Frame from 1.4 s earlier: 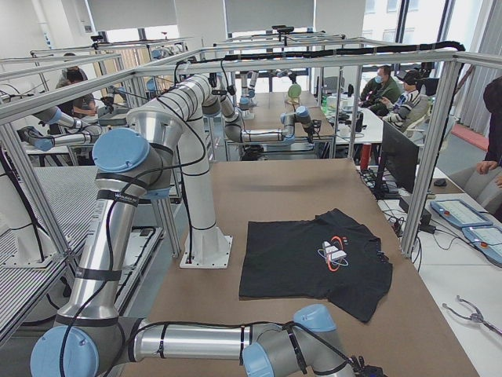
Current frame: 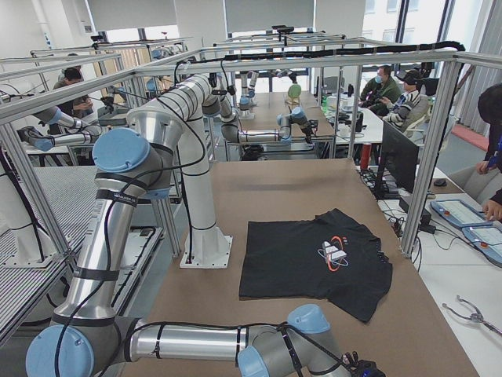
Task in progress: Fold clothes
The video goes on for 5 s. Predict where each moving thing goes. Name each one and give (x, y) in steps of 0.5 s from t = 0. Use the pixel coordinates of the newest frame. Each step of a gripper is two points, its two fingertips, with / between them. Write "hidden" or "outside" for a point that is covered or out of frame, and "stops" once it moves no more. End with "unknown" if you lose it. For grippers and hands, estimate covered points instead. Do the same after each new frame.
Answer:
left gripper: outside outside outside (355, 334)/(360, 333) (357, 328)/(364, 330) (359, 324)/(365, 326) (361, 321)/(366, 322) (360, 312)/(365, 312) (354, 291)/(358, 291) (348, 270)/(351, 270) (347, 266)/(351, 265)

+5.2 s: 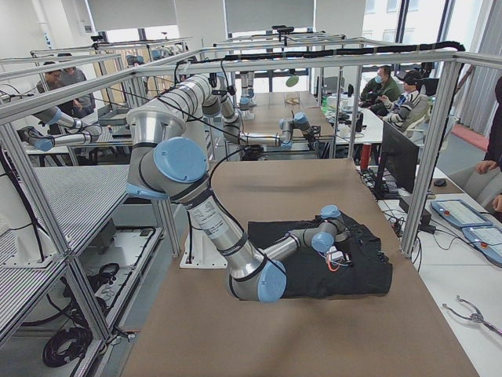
left gripper: (348, 266)/(353, 265) (340, 264)/(345, 264) (332, 262)/(338, 262) (328, 261)/(334, 262) (326, 261)/(332, 263) (325, 262)/(331, 264) stops
right gripper: (310, 149)/(313, 149) (314, 163)/(317, 163) (318, 178)/(322, 178) (324, 191)/(327, 191) (329, 203)/(334, 203) (332, 207)/(336, 207) (334, 209)/(337, 209) (331, 208)/(335, 208) (328, 207)/(331, 207) (335, 215)/(338, 214) (341, 223)/(344, 222)

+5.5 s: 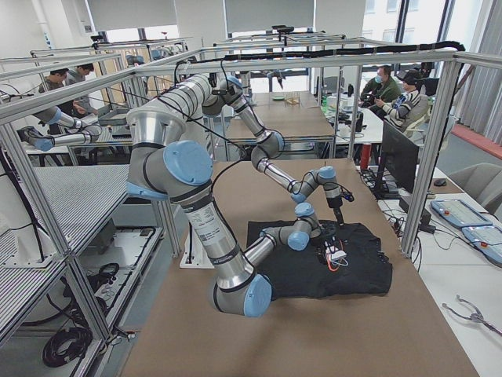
left gripper: (320, 262)/(325, 263) (292, 268)/(298, 270) (264, 275)/(271, 277) (252, 282)/(258, 284) (242, 289)/(247, 291) (235, 294)/(239, 296) (237, 293)/(240, 294) (237, 289)/(240, 289) (236, 283)/(239, 284) stops
right gripper: (340, 228)/(344, 227) (311, 222)/(315, 221) (282, 216)/(286, 216) (276, 214)/(280, 214) (274, 212)/(278, 212) (273, 210)/(277, 210) (272, 210)/(276, 210) (264, 214)/(268, 214) (254, 218)/(258, 218) (251, 219)/(255, 219) (249, 221)/(253, 221)

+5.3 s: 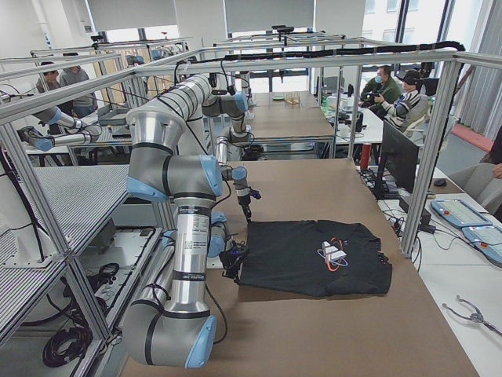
black printed T-shirt: (315, 258) (315, 258) (314, 257) (312, 256) (324, 258) (332, 259) (340, 260) stops
left gripper: (236, 283)/(239, 284) (236, 279)/(239, 280) (236, 273)/(239, 274) (236, 267)/(239, 268) (282, 267)/(285, 268) (314, 267)/(318, 268) (344, 268)/(348, 268) (342, 264)/(346, 264) (340, 260)/(343, 260) (345, 263)/(349, 263) (354, 268)/(358, 268)
right gripper: (248, 221)/(251, 221) (247, 219)/(250, 219) (250, 213)/(253, 213) (253, 207)/(256, 207) (291, 207)/(294, 207) (303, 203)/(306, 202) (314, 198)/(317, 198) (312, 194)/(315, 193) (311, 190)/(314, 189) (318, 192)/(321, 191) (328, 197)/(331, 196)

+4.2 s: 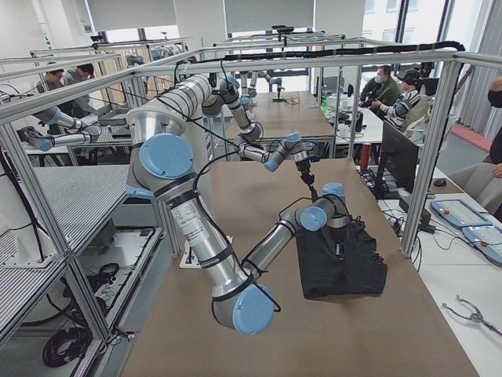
black printed T-shirt: (341, 258) (342, 258) (342, 257) (342, 257) (343, 258) (344, 259) (344, 259) (344, 259) (341, 260) (326, 263) (310, 266)
left gripper: (339, 259)/(343, 259) (348, 264)/(352, 264) (357, 269)/(361, 269) (364, 274)/(368, 274) (366, 277)/(372, 278) (360, 280)/(367, 282) (333, 285)/(338, 287) (316, 294)/(321, 296) (300, 300)/(304, 301) (280, 287)/(284, 288) (263, 275)/(266, 276)
right gripper: (311, 188)/(314, 188) (321, 193)/(324, 193) (332, 198)/(335, 197) (339, 202)/(343, 201) (343, 205)/(348, 203) (345, 207)/(352, 205) (345, 207)/(351, 206) (342, 204)/(348, 203) (339, 202)/(345, 201) stops

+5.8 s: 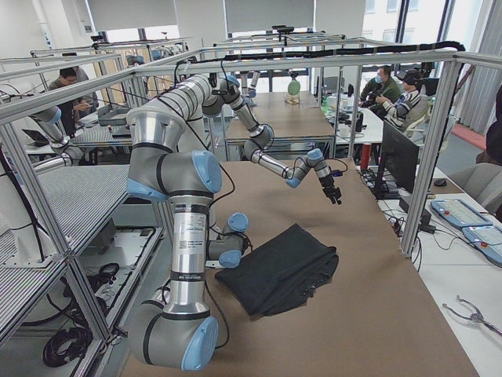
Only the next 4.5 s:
black printed T-shirt: (279, 270) (279, 270) (279, 270) (279, 270) (280, 269) (287, 263) (297, 258) (316, 257) (320, 257) (321, 258)
left gripper: (242, 262)/(247, 261) (252, 257)/(256, 256) (261, 254)/(264, 252) (262, 254)/(266, 253) (264, 254)/(267, 253) (264, 254)/(267, 253) (265, 254)/(268, 254) (268, 254)/(271, 254) (267, 254)/(271, 254) (268, 250)/(274, 249)
right gripper: (333, 204)/(340, 203) (312, 213)/(319, 213) (293, 222)/(300, 222) (292, 224)/(298, 223) (294, 224)/(297, 223) (302, 218)/(306, 217) (319, 215)/(322, 214) (353, 220)/(356, 219) (363, 222)/(367, 220) (360, 219)/(368, 220)

